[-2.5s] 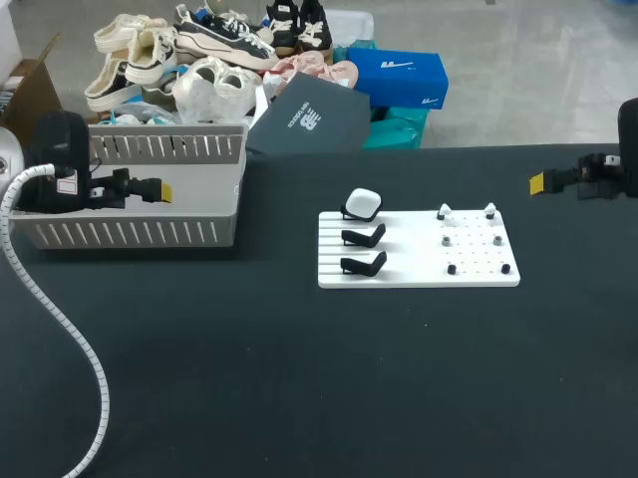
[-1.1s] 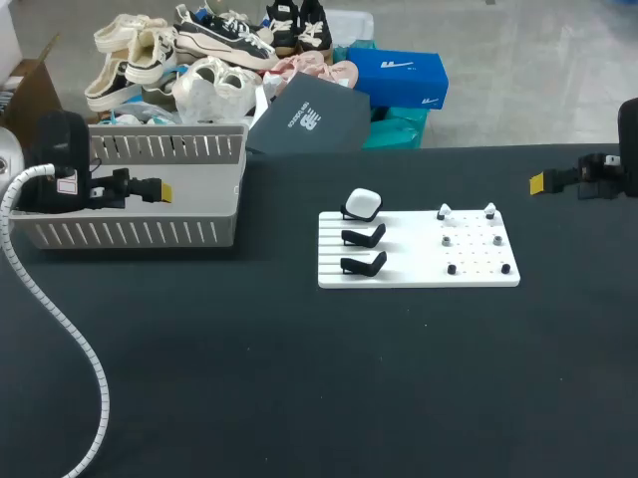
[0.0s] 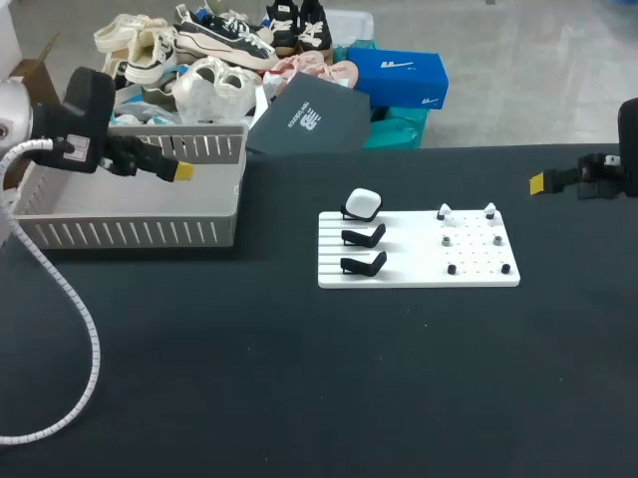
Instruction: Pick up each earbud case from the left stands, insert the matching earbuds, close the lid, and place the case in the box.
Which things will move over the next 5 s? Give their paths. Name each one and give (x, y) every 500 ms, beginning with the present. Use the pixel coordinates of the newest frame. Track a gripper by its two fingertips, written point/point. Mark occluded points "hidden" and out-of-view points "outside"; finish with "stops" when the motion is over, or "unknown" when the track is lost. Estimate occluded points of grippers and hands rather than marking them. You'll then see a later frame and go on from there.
robot's left gripper: (159, 158)/(191, 175) (205, 147)/(217, 181) (255, 153)/(258, 190) (288, 170)/(289, 204) (311, 179)/(311, 206) (324, 188)/(325, 205) (337, 191)/(338, 215) (345, 196)/(346, 215) (352, 197)/(353, 216) stops

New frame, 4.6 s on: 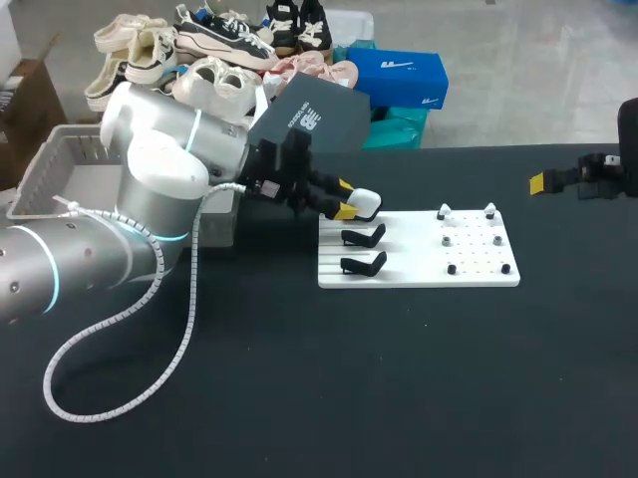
white earbud case: (363, 203) (364, 203) (364, 202) (362, 199) (348, 181) (347, 182) (355, 194) (358, 200) (359, 202) (374, 208) (391, 214)
robot's left gripper: (354, 198)/(355, 214) (357, 198)/(357, 214) (360, 199)/(361, 214) (363, 200)/(363, 210) (351, 183)/(351, 192) (337, 173)/(335, 184) (350, 190)/(347, 203) (359, 198)/(359, 211) (357, 199)/(359, 212) (376, 210)/(378, 223) (393, 212)/(394, 225)
robot's right gripper: (535, 189)/(579, 193) (535, 189)/(579, 193) (535, 189)/(579, 193) (535, 189)/(579, 193) (535, 189)/(579, 193) (535, 189)/(579, 193) (535, 189)/(579, 193) (535, 189)/(579, 193) (535, 189)/(579, 193) (535, 189)/(579, 193) (514, 201)/(556, 196)

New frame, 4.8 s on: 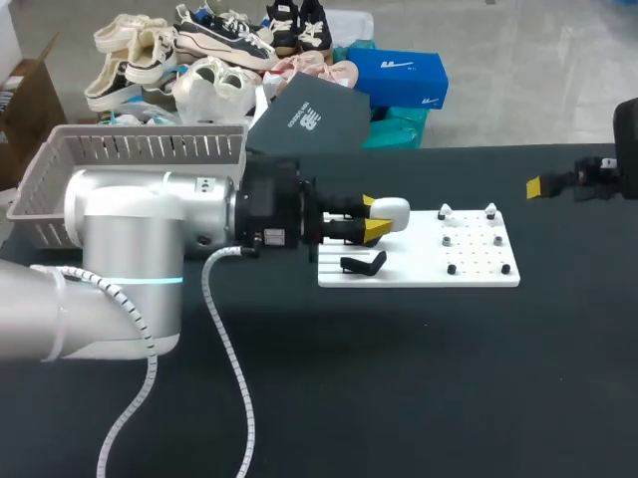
robot's right gripper: (532, 192)/(575, 194) (487, 215)/(527, 201) (454, 232)/(492, 212) (420, 233)/(460, 213) (406, 230)/(447, 212) (403, 224)/(445, 207) (401, 223)/(443, 206) (403, 221)/(445, 205) (401, 208)/(444, 191) (434, 188)/(479, 169) (479, 212)/(528, 187)

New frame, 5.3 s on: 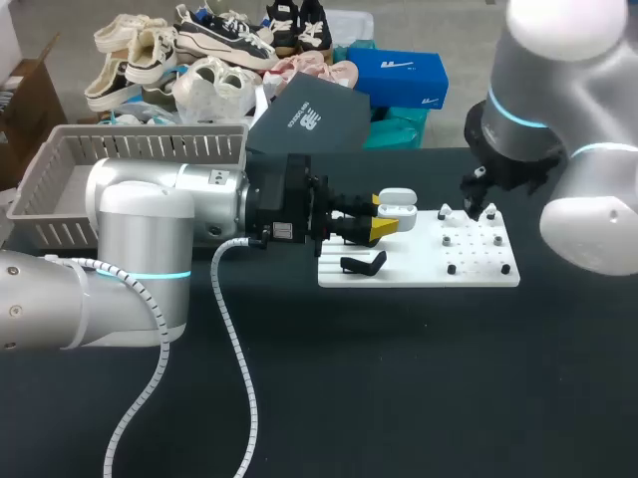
white earbud: (489, 209) (489, 209) hidden hidden hidden hidden hidden hidden (450, 173) hidden (412, 189)
robot's right gripper: (479, 214)/(526, 191) (479, 214)/(509, 199) (482, 214)/(506, 203) (484, 215)/(505, 205) (487, 214)/(504, 206) (490, 213)/(499, 210) (489, 205)/(498, 201) (495, 184)/(504, 181) (458, 176)/(468, 173) (415, 187)/(426, 183) (404, 194)/(415, 190)

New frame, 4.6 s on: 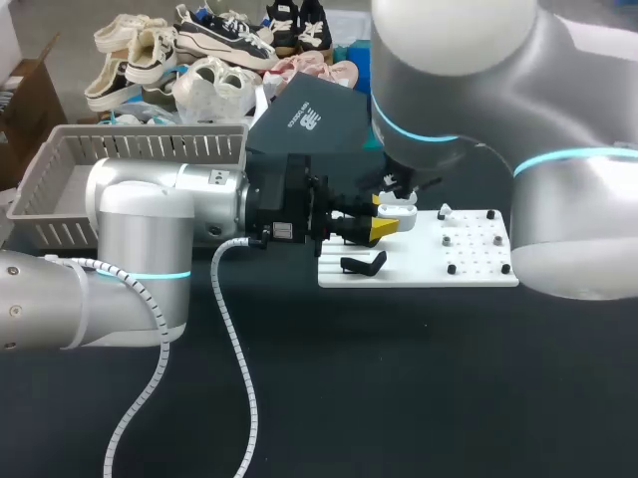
white earbud: hidden (412, 189) (413, 194) (427, 188) (434, 188) (435, 191) (435, 194) (434, 198) (428, 197) (415, 195) (407, 196)
robot's right gripper: (411, 190)/(421, 186) (408, 197)/(418, 192) (412, 202)/(423, 197) (424, 194)/(435, 190) (431, 190)/(443, 190) (435, 194)/(447, 194) (439, 201)/(450, 203) (435, 201)/(446, 204) (430, 201)/(439, 205) (412, 198)/(422, 201) (407, 197)/(417, 201)

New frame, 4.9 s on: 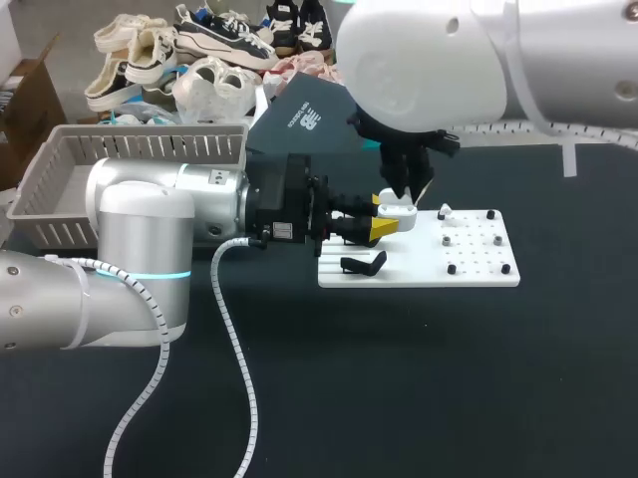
robot's right gripper: (408, 197)/(418, 201) (404, 197)/(413, 200) (404, 198)/(413, 201) (405, 201)/(414, 204) (406, 204)/(415, 207) (403, 205)/(414, 209) (394, 193)/(413, 200) (443, 169)/(473, 180) (466, 162)/(523, 181) (452, 175)/(508, 191) (441, 197)/(481, 206)

